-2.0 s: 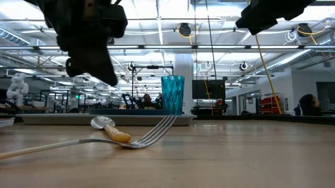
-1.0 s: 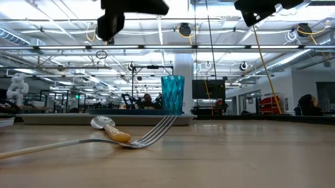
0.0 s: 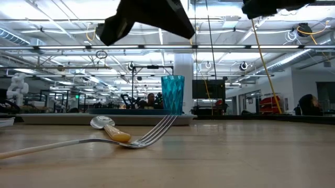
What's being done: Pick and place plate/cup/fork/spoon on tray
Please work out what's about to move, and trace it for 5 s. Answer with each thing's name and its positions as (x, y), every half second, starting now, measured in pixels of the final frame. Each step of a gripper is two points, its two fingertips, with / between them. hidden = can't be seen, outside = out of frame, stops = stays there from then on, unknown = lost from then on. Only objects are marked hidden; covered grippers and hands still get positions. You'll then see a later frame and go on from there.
spoon with wooden handle: (110, 129) (110, 129) (110, 129) (110, 129) (110, 129) (110, 129) (110, 129) (110, 129) (110, 129) (95, 131) (73, 133)
robot's left gripper: (192, 34)/(193, 33) (190, 57)/(191, 56) (171, 73)/(172, 72) (137, 95)/(150, 89) (153, 83)/(166, 77) (152, 84)/(165, 76) (116, 107)/(131, 102) (106, 129)/(121, 126) (103, 139)/(118, 136) (104, 139)/(111, 139) (74, 136)/(89, 134)
robot's right gripper: (253, 7)/(245, 10) (267, 32)/(259, 34) (269, 35)/(261, 36) (269, 35)/(261, 37) (269, 35)/(261, 37) (269, 35)/(261, 37) (261, 20)/(253, 22) (255, 6)/(247, 8) (256, 8)/(248, 9) (257, 8)/(249, 10) (258, 12)/(250, 13)

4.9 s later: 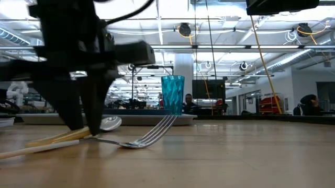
fork with pale handle: (89, 141) (89, 141) (89, 141) (89, 141) (89, 141) (89, 141) (89, 141) (89, 141) (91, 141) (93, 141) (93, 127)
spoon with wooden handle: (75, 133) (65, 135) (60, 136) stops
robot's left gripper: (82, 137)/(95, 136) (35, 119)/(64, 115) (115, 71)/(140, 44) (192, 2)/outside (197, 34)/outside (128, 86)/(146, 73) (103, 116)/(113, 121) (96, 132)/(108, 140) (93, 149)/(99, 157) (100, 150)/(101, 151) (118, 129)/(119, 130)
robot's right gripper: (258, 10)/(250, 12) (260, 16)/(252, 18) (260, 16)/(252, 18) (261, 20)/(253, 22) (255, 40)/(249, 40) (249, 27)/(244, 29) (245, 15)/(240, 19) (243, 11)/(238, 15) (243, 11)/(238, 15) (243, 11)/(238, 15) (245, 14)/(240, 18)

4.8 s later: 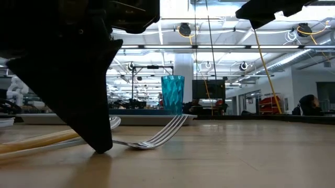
fork with pale handle: (95, 141) (90, 107) (86, 73) (82, 46) (81, 51) (77, 66) (70, 93) (76, 104) (79, 107) (80, 111) hidden
robot's left gripper: (107, 146)/(108, 147) (128, 93)/(129, 93) (114, 65)/(114, 66) (103, 53)/(104, 53) (110, 51)/(111, 51) (86, 62)/(87, 62) (79, 93)/(80, 93) (87, 103)/(89, 104) (87, 105)/(88, 105) (84, 116)/(86, 116) (87, 118)/(88, 118)
robot's right gripper: (244, 10)/(239, 15) (246, 16)/(241, 20) (249, 28)/(244, 30) (240, 36)/(236, 38) (239, 35)/(235, 37) (239, 32)/(235, 34) (236, 25)/(233, 27) (231, 9)/(227, 12) (230, 9)/(226, 10) (228, 1)/(224, 2) (219, 2)/(217, 3)

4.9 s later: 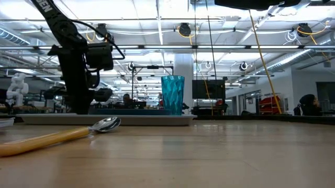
robot's left gripper: (86, 118)/(87, 118) (87, 117)/(88, 117) (87, 117)/(88, 117) (85, 118)/(90, 118) (87, 105)/(95, 104) (109, 55)/(114, 50) (120, 29)/(121, 18) (143, 14)/outside (146, 53)/(155, 42) (102, 91)/(114, 88) (115, 76)/(131, 65)
robot's right gripper: (220, 2)/(217, 2) (219, 2)/(216, 2) (219, 2)/(216, 2) (219, 2)/(216, 2) (219, 2)/(217, 3) (224, 12)/(221, 14) outside outside/(242, 0) outside/(248, 6) outside/(246, 4) outside/(262, 5)

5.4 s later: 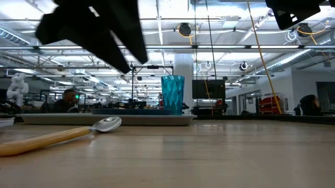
spoon with wooden handle: (60, 137) (60, 137) (60, 137) (60, 137) (61, 136) (65, 135) (67, 127) (71, 93) (71, 86) (68, 95) (66, 104)
robot's left gripper: (130, 72)/(145, 63) (163, 66)/(181, 54) (104, 92)/(120, 87) (86, 116)/(102, 117) (80, 136)/(97, 138) (88, 139)/(93, 140) (87, 128)/(91, 129) (90, 98)/(94, 99) (84, 67)/(88, 68) (82, 71)/(85, 72) (69, 99)/(72, 100)
robot's right gripper: outside/(271, 4) outside/(278, 2) outside/(276, 4) outside/(276, 3) outside/(277, 5) outside/(277, 5) (290, 4)/(279, 12) (291, 19)/(280, 23) (290, 22)/(278, 24) (281, 35)/(271, 36) (272, 40)/(263, 41)

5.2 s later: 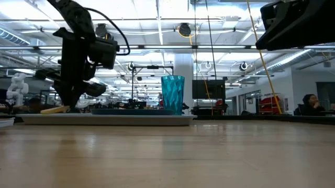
spoon with wooden handle: (65, 108) (67, 110) (69, 112) (70, 114) hidden hidden hidden hidden hidden hidden hidden
robot's left gripper: (69, 108)/(72, 109) (70, 110)/(73, 111) (67, 114)/(70, 116) (64, 117)/(69, 119) (61, 116)/(68, 119) (57, 115)/(63, 119) (63, 110)/(70, 114) (91, 67)/(97, 68) (104, 45)/(105, 44) (131, 33)/(131, 33) (121, 43)/(121, 42)
robot's right gripper: (267, 46)/(260, 45) (243, 56)/(238, 54) (228, 57)/(224, 55) (228, 55)/(224, 53) (228, 55)/(224, 53) (228, 55)/(224, 53) (228, 55)/(224, 53) (231, 29)/(228, 29) (248, 18)/(247, 18) (258, 28)/(258, 28) (269, 48)/(269, 48)

